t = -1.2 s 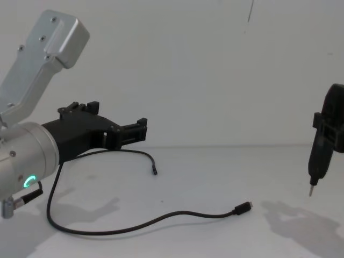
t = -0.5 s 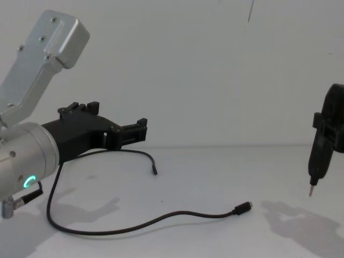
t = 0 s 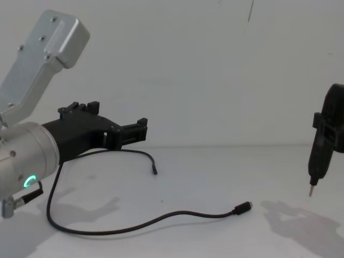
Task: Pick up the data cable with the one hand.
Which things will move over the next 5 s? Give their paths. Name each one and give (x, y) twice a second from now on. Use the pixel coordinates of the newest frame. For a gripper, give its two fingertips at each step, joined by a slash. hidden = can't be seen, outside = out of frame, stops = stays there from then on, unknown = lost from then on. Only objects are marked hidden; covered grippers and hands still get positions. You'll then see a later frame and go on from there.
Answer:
black data cable: (128, 230) (128, 230) (128, 230) (128, 230) (128, 230) (128, 230) (128, 230) (127, 229) (124, 227) (120, 223) (122, 219)
black voltage tester pen: (326, 135) (326, 135) (326, 135) (326, 135) (326, 135) (326, 135) (326, 135) (326, 135) (326, 135) (326, 134) (325, 124)
robot's left gripper: (101, 102)/(146, 120) (125, 112)/(167, 133) (154, 137)/(190, 162) (171, 166)/(200, 192) (176, 178)/(201, 202) (174, 186)/(197, 209) (172, 191)/(194, 216) (174, 193)/(194, 216) (178, 199)/(189, 210) (180, 202)/(182, 204) (183, 199)/(185, 201)
robot's right gripper: (319, 121)/(333, 119) (319, 121)/(333, 119) (319, 121)/(333, 119) (319, 121)/(333, 119) (319, 121)/(333, 119) (319, 121)/(333, 119) (319, 121)/(333, 119) (319, 121)/(333, 119) (319, 121)/(333, 119) (319, 121)/(333, 119) (319, 112)/(332, 110)

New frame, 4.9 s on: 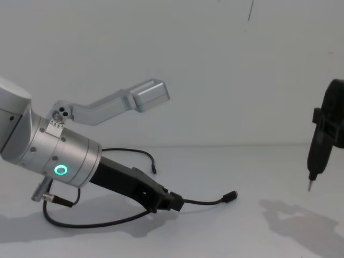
black data cable: (120, 221) (128, 209) (126, 197) (124, 192) stops
black voltage tester pen: (325, 131) (322, 98) (322, 75) (318, 77) (311, 82) (298, 79) (290, 81) (286, 83) (284, 86) stops
robot's left gripper: (181, 201)/(183, 202) (190, 186)/(192, 188) (186, 169)/(187, 171) (184, 163)/(185, 166) stops
robot's right gripper: (319, 116)/(333, 114) (317, 85)/(331, 84) (321, 56)/(334, 55) (315, 62)/(328, 61) (307, 69)/(319, 69) (294, 64)/(306, 64) (285, 66)/(296, 66) (283, 69)/(294, 69) (279, 70)/(291, 71) stops

